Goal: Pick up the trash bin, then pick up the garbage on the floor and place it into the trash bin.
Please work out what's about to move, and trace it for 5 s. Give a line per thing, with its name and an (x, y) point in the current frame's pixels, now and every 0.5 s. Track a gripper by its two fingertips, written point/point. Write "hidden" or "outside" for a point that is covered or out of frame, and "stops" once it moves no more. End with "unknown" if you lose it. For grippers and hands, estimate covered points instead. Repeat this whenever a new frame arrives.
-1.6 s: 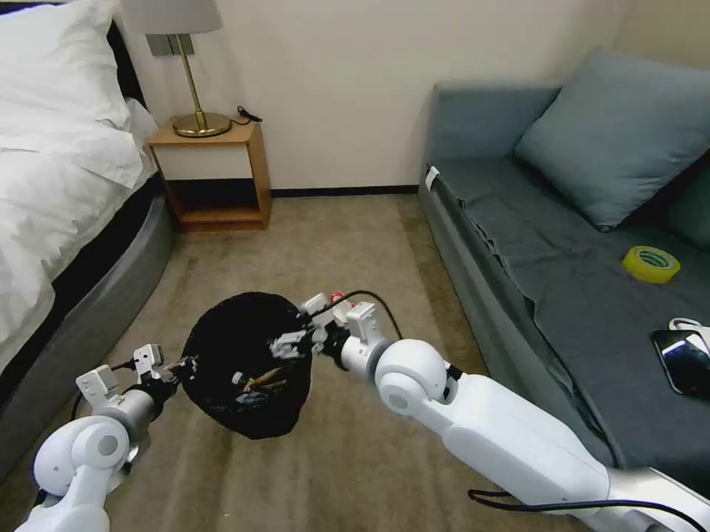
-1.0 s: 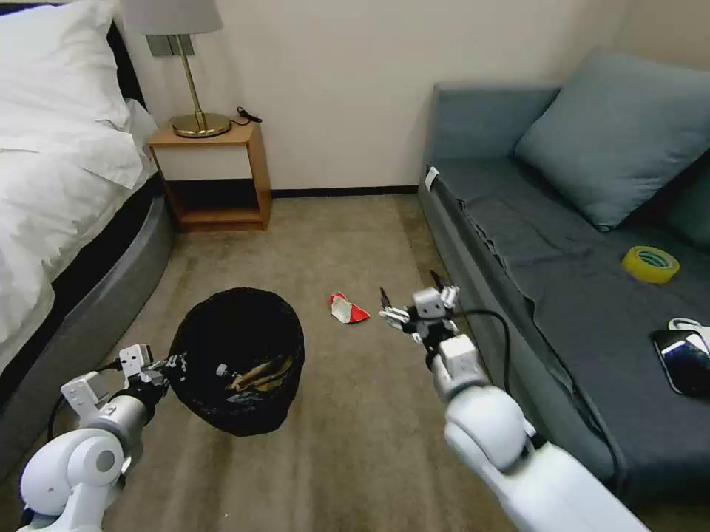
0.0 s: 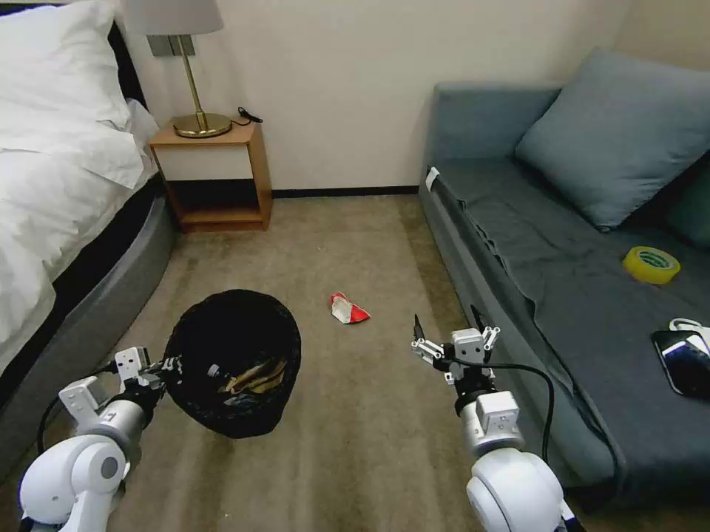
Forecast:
trash bin with black liner: (232, 364) (224, 363) (217, 362) (214, 359) (210, 356) (208, 356) (207, 356) (206, 356) (195, 357) (182, 359) (169, 360)
crumpled red and white wrapper: (348, 309) (349, 310) (350, 313) (349, 321) (349, 332) (350, 351) (351, 372) (352, 394) stops
robot's left gripper: (181, 351)/(183, 350) (177, 352)/(178, 351) (166, 351)/(167, 350) (164, 349)/(165, 348) (161, 347)/(163, 346) (155, 347)/(156, 346) (155, 346)/(156, 345) (153, 348)/(155, 347) (141, 346)/(143, 345) (129, 352)/(130, 351) (115, 355)/(117, 354)
robot's right gripper: (474, 311)/(418, 320) (470, 316)/(415, 327) (468, 319)/(413, 330) (467, 320)/(412, 331) (467, 321)/(412, 333) (463, 323)/(408, 335) (459, 322)/(406, 334) (443, 327)/(391, 341) (405, 322)/(365, 345) (362, 319)/(329, 344) (331, 359)/(301, 380)

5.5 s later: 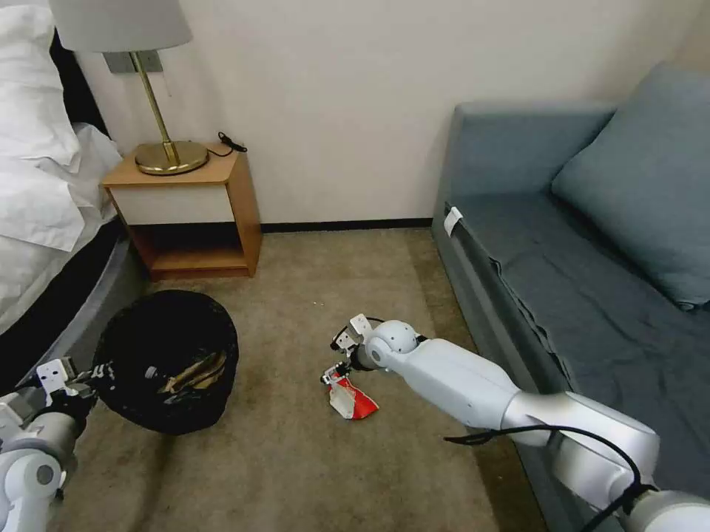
trash bin with black liner: (164, 362) (156, 362) (156, 365) (154, 366) (160, 367) (180, 366) (201, 365) (219, 365) (233, 365) stops
crumpled red and white wrapper: (352, 398) (352, 398) (352, 398) (350, 395) (333, 376) (294, 331) (256, 286) (225, 280) (207, 330) (208, 360) (217, 371)
robot's left gripper: (112, 357)/(114, 356) (103, 359)/(104, 358) (104, 361)/(106, 360) (101, 363)/(103, 362) (103, 363)/(105, 362) (124, 357)/(125, 356) (160, 357)/(162, 356) (176, 351)/(177, 350) (190, 350)/(191, 350) stops
robot's right gripper: (351, 362)/(324, 380) (362, 378)/(337, 399) (360, 384)/(337, 407) (352, 396)/(342, 407) (346, 388)/(346, 388) (335, 327)/(335, 328) (295, 265)/(295, 265) (202, 287)/(201, 287) (200, 339)/(200, 340) (225, 348)/(215, 362) (251, 316)/(223, 354)

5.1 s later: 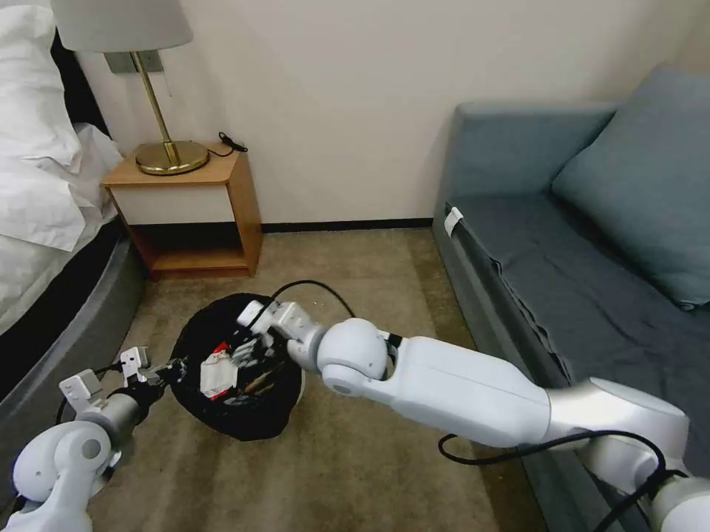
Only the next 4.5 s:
trash bin with black liner: (237, 367) (233, 370) (228, 387) (227, 397) stops
crumpled red and white wrapper: (219, 372) (215, 376) (212, 394) (219, 402) (227, 405) stops
robot's left gripper: (190, 355)/(191, 354) (185, 360)/(187, 359) (179, 384)/(181, 383) (178, 394)/(186, 390) (163, 389)/(195, 376) (136, 369)/(187, 362) (147, 365)/(205, 358) (214, 379)/(269, 376) (195, 376)/(252, 370) (192, 375)/(250, 369)
robot's right gripper: (269, 298)/(236, 337) (366, 260)/(323, 284) (421, 276)/(372, 298) (442, 306)/(390, 326) (465, 319)/(408, 333) (483, 330)/(423, 339) (495, 348)/(434, 354) (506, 349)/(445, 352) (512, 347)/(451, 351) (509, 344)/(449, 348)

